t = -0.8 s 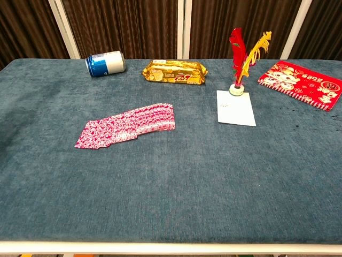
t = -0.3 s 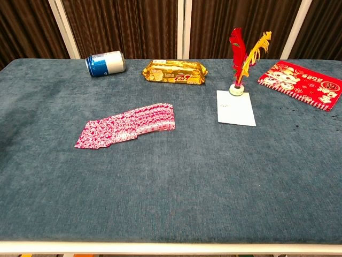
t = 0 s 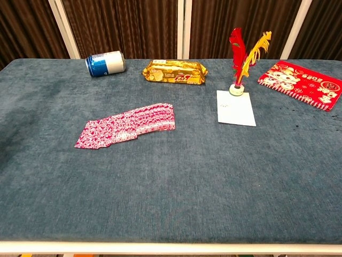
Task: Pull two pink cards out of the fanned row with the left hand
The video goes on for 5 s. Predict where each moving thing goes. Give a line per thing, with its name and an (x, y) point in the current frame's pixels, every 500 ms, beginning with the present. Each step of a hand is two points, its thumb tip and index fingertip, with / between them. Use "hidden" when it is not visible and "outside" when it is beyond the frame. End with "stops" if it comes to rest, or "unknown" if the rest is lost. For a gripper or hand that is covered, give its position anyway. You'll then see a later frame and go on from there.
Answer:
pink patterned card: (92, 134) (92, 134) (92, 134) (92, 134) (92, 134) (88, 136) (77, 140) (72, 142) (72, 142) (68, 143) (53, 149)
left robot hand: outside (3, 118)/(35, 85) (44, 144)/(75, 120) (61, 143)/(90, 122) (68, 145)/(96, 126) (65, 148)/(94, 130) (54, 150)/(83, 133) (46, 146)/(75, 131) (52, 144)/(79, 130) (50, 149)/(78, 135) (34, 155)/(64, 140)

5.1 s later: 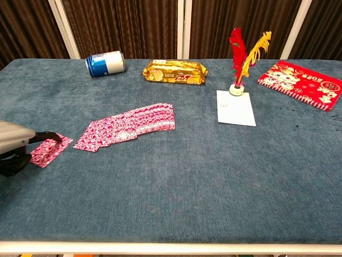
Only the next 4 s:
pink patterned card: (50, 150) (35, 154) (26, 156) stops
pink patterned card: (93, 136) (93, 136) (93, 136) (93, 136) (92, 135) (80, 127) (66, 117) (61, 113) (60, 112)
left robot hand: (30, 156)/(60, 141) (20, 151)/(52, 136) (34, 144)/(64, 129) (68, 141)/(95, 128) (72, 145)/(99, 133) (62, 138)/(88, 127) (50, 127)/(74, 117) (44, 108)/(68, 96) (43, 94)/(67, 79)

